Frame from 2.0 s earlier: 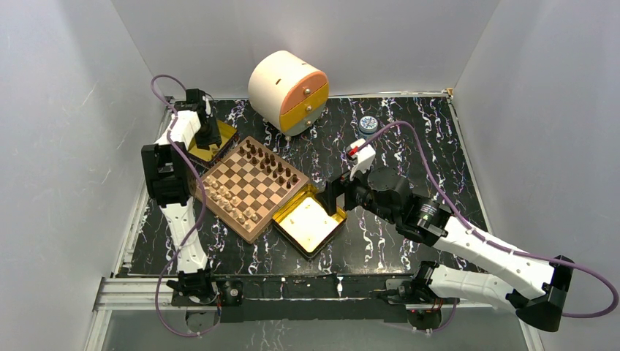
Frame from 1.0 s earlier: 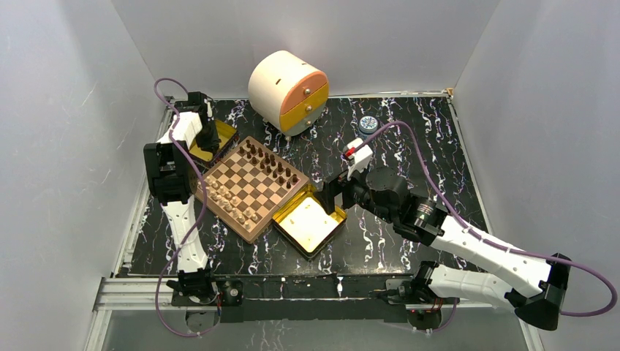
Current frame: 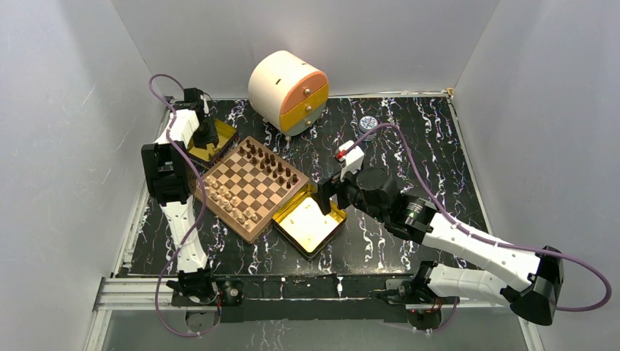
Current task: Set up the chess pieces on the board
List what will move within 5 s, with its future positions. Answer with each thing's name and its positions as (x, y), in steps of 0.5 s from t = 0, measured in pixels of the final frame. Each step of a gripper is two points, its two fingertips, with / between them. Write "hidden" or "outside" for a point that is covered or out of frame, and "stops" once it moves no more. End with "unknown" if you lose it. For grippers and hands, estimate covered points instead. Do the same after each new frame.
light wooden chess pawn: (211, 147) (212, 148) hidden hidden hidden (246, 148) (267, 164) (267, 165) (267, 166) (267, 167) hidden
robot's left gripper: (207, 148)/(214, 147) (211, 150)/(218, 148) (213, 150)/(216, 150) (210, 147)/(213, 146) (215, 127)/(218, 126) (249, 155)/(251, 155) (265, 167)/(267, 169) (267, 168)/(269, 170) (269, 170)/(270, 172) (255, 165)/(265, 169) (229, 147)/(253, 140)
robot's right gripper: (312, 193)/(336, 177) (307, 190)/(330, 174) (306, 191)/(329, 175) (306, 191)/(329, 175) (301, 183)/(326, 172) (287, 173)/(299, 171) (271, 171)/(277, 170) (270, 159)/(276, 160) (265, 164)/(269, 164) (267, 166)/(269, 166) (270, 168)/(272, 168)

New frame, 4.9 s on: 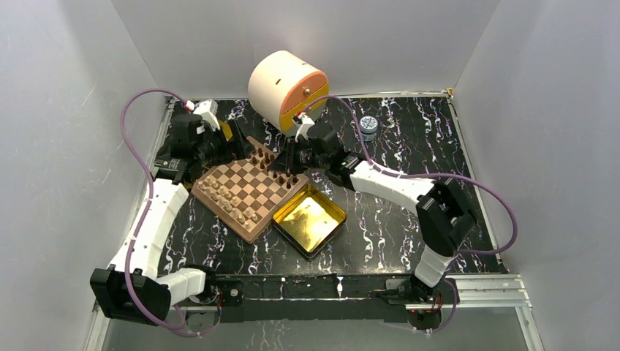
robot's left gripper: (230, 153)/(254, 147) (223, 141)/(247, 129) (212, 144)/(231, 128) (219, 152)/(235, 142) (219, 160)/(235, 152) (221, 164)/(235, 159) (246, 178)/(256, 178) (248, 191)/(254, 191) (252, 194)/(258, 195) (252, 195)/(254, 195) (246, 194)/(249, 194)
robot's right gripper: (270, 167)/(272, 166) (259, 190)/(261, 189) (251, 192)/(252, 190) (250, 190)/(252, 188) (248, 197)/(255, 189) (254, 190)/(274, 173) (297, 203)/(319, 190) (315, 209)/(337, 200) (314, 211)/(337, 202) stops

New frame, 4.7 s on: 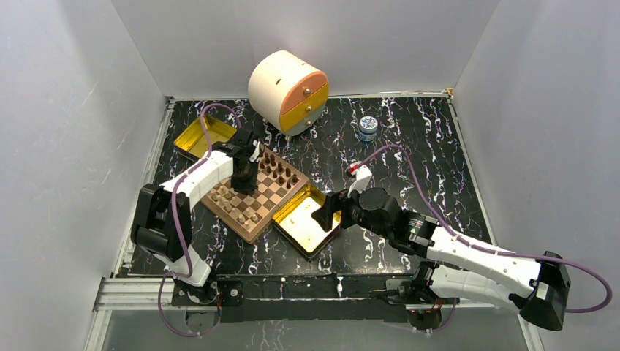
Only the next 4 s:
robot's left gripper: (249, 194)/(251, 194) (244, 198)/(247, 198) (242, 203)/(245, 203) (241, 205)/(244, 205) (240, 205)/(245, 206) (236, 187)/(259, 187) (245, 171)/(271, 170) (239, 179)/(262, 180) (241, 180)/(263, 181)
robot's right gripper: (312, 213)/(335, 204) (312, 214)/(334, 205) (312, 214)/(334, 205) (311, 214)/(333, 206) (311, 214)/(333, 206) (316, 221)/(339, 211) (318, 200)/(344, 194) (333, 193)/(360, 188) (335, 192)/(361, 188)

